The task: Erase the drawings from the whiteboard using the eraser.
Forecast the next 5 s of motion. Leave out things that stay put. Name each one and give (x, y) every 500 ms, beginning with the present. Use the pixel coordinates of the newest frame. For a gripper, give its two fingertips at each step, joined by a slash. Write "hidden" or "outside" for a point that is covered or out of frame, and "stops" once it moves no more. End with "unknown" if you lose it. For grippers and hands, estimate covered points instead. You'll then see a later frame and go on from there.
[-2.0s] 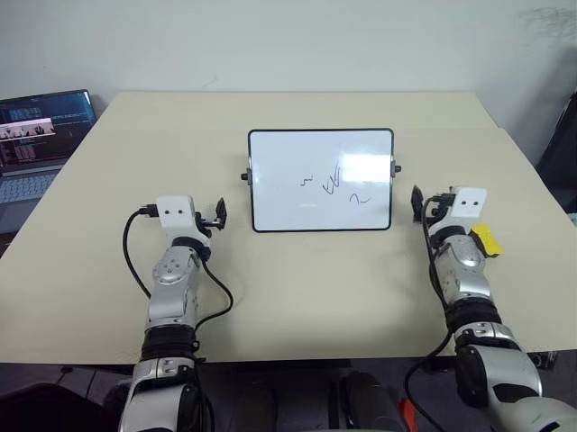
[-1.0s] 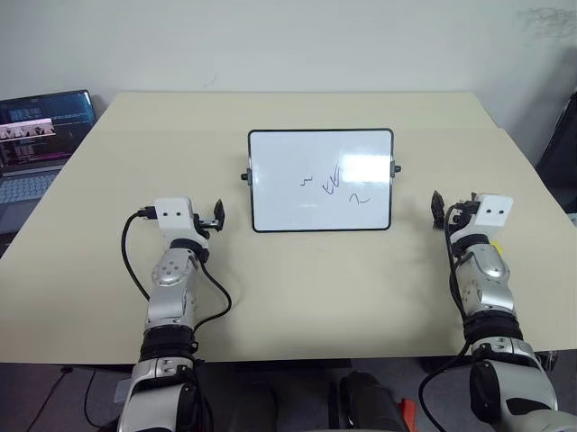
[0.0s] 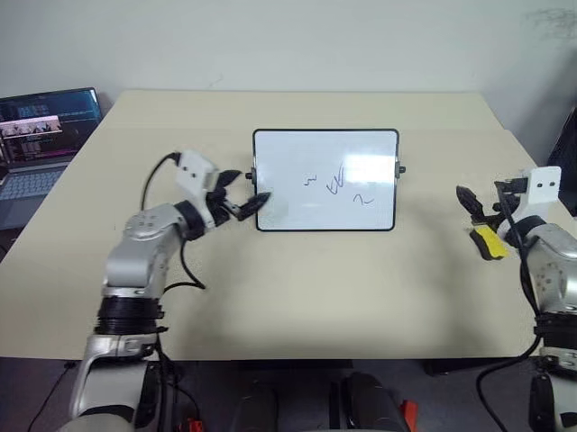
yellow and black eraser: (485, 241) (485, 241) (485, 241) (485, 241) (488, 239) (481, 221) (408, 168) (360, 159) (329, 157) (305, 155) (299, 145)
left gripper: (242, 172)/(271, 193) (330, 212)/(350, 241) (350, 225)/(368, 257) (350, 228)/(367, 260) (345, 227)/(363, 259) (333, 223)/(351, 254) (253, 193)/(279, 219) (252, 194)/(279, 220) (251, 194)/(278, 220) (253, 194)/(280, 220) (263, 193)/(289, 220)
right gripper: (456, 186)/(495, 186) (481, 218)/(517, 216) (478, 231)/(511, 229) (470, 235)/(501, 234) (475, 236)/(493, 232) (466, 218)/(485, 214) (393, 170)/(411, 158) (347, 164)/(364, 149) (319, 162)/(335, 146) (296, 159)/(311, 144) (292, 150)/(307, 135)

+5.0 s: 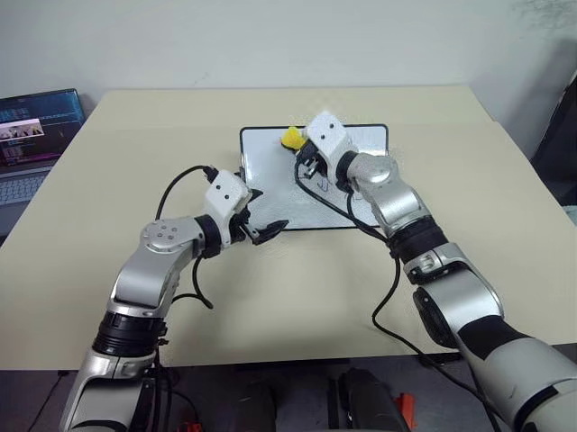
yellow and black eraser: (299, 145) (300, 131) (297, 144) (299, 152) (301, 166) (295, 191) (309, 167) (359, 138) (400, 163) (397, 161) (378, 152)
left gripper: (263, 193)/(289, 220) (254, 185)/(282, 213) (252, 188)/(279, 217) (252, 190)/(281, 218) (253, 190)/(281, 219) (253, 189)/(281, 218) stops
right gripper: (292, 150)/(307, 135) (291, 136)/(307, 121) (288, 149)/(305, 134) (292, 158)/(307, 143) (294, 172)/(309, 157) (288, 198)/(301, 182) (302, 173)/(316, 158) (346, 143)/(363, 127) (386, 168)/(403, 152) (383, 166)/(400, 148) (364, 157)/(381, 139)

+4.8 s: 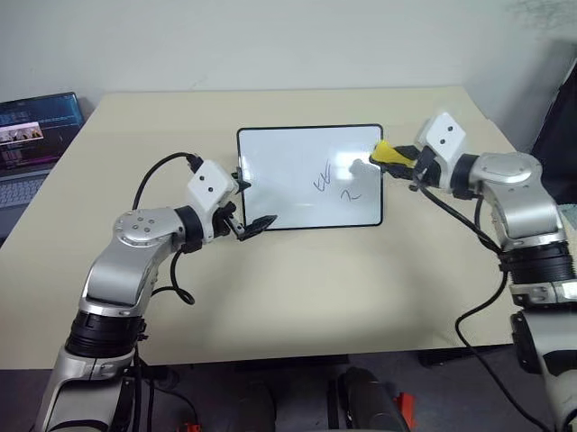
yellow and black eraser: (393, 159) (355, 140) (338, 139) (334, 148) (330, 154) (331, 156) (334, 156) (322, 182) (317, 191) (332, 170) (318, 195)
left gripper: (252, 185)/(278, 216) (259, 185)/(284, 216) (264, 186)/(289, 218) (266, 187)/(291, 219) (266, 187)/(291, 219) (266, 188)/(291, 219) (266, 188)/(290, 220) (266, 188)/(290, 220) (266, 188)/(290, 220) (265, 188)/(290, 220) (255, 192)/(280, 222)
right gripper: (379, 165)/(396, 147) (343, 145)/(360, 128) (327, 145)/(344, 128) (324, 154)/(340, 138) (322, 160)/(337, 144) (323, 162)/(339, 146) (326, 162)/(342, 146) (315, 189)/(328, 172) (311, 198)/(323, 181) (325, 176)/(339, 160) (312, 202)/(324, 185)

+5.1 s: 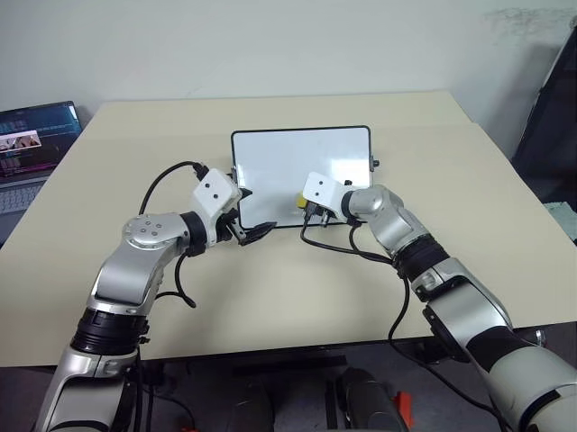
yellow and black eraser: (314, 203) (339, 188) (380, 189) (409, 186) (402, 171) (387, 160) (386, 159) (385, 157) (383, 157) (382, 157) (373, 156)
left gripper: (252, 193)/(278, 222) (248, 195)/(272, 226) (237, 191)/(261, 222) (228, 187)/(253, 220) (229, 188)/(254, 220) (230, 188)/(254, 220) (231, 181)/(256, 214) (233, 174)/(258, 207) stops
right gripper: (307, 210)/(319, 193) (332, 196)/(345, 178) (372, 196)/(385, 178) (402, 194)/(414, 175) (394, 178)/(408, 160) (379, 167)/(394, 149) (377, 166)/(392, 148) (376, 164)/(391, 146) (374, 164)/(390, 146) (373, 164)/(388, 146) (364, 162)/(379, 144)

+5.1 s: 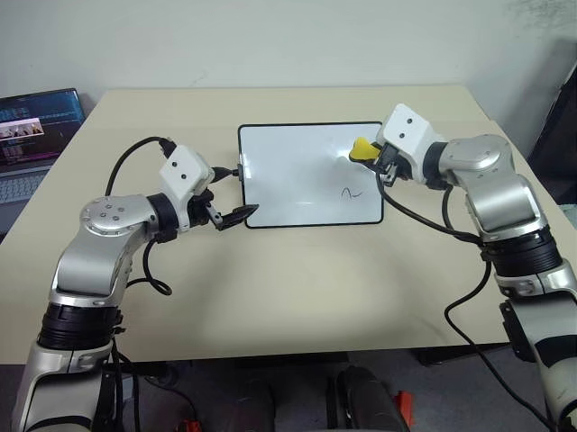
yellow and black eraser: (371, 156) (362, 163) (353, 187) (343, 217) (348, 205) (350, 208) (355, 190) (366, 177) (356, 204) (362, 175) (353, 207)
right gripper: (362, 162)/(377, 144) (354, 169)/(369, 153) (346, 194)/(359, 178) (337, 224)/(349, 208) (343, 213)/(355, 196) (344, 215)/(356, 199) (349, 196)/(362, 181) (359, 184)/(373, 168) (350, 211)/(363, 195) (355, 181)/(370, 166) (347, 214)/(360, 198)

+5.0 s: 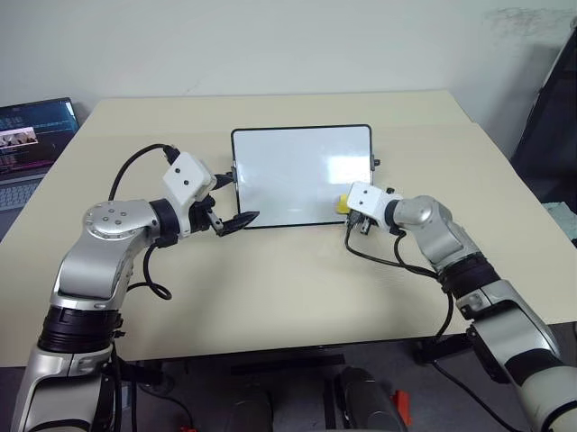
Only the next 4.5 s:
yellow and black eraser: (353, 207) (372, 203) (400, 178) (397, 177) (393, 176) (438, 180) (492, 215) (505, 237) stops
left gripper: (234, 179)/(261, 212) (234, 179)/(258, 212) (228, 179)/(252, 212) (228, 180)/(252, 213) (228, 180)/(252, 213) (266, 179)/(286, 215) (330, 189)/(343, 229) (347, 200)/(357, 240) (340, 200)/(351, 240) (296, 191)/(312, 227)
right gripper: (347, 214)/(360, 198) (364, 211)/(377, 193) (390, 185)/(404, 167) (387, 184)/(400, 166) (383, 182)/(397, 164) (426, 184)/(442, 170) (479, 215)/(496, 205) (491, 235)/(508, 228) (478, 238)/(516, 221) (474, 222)/(513, 210)

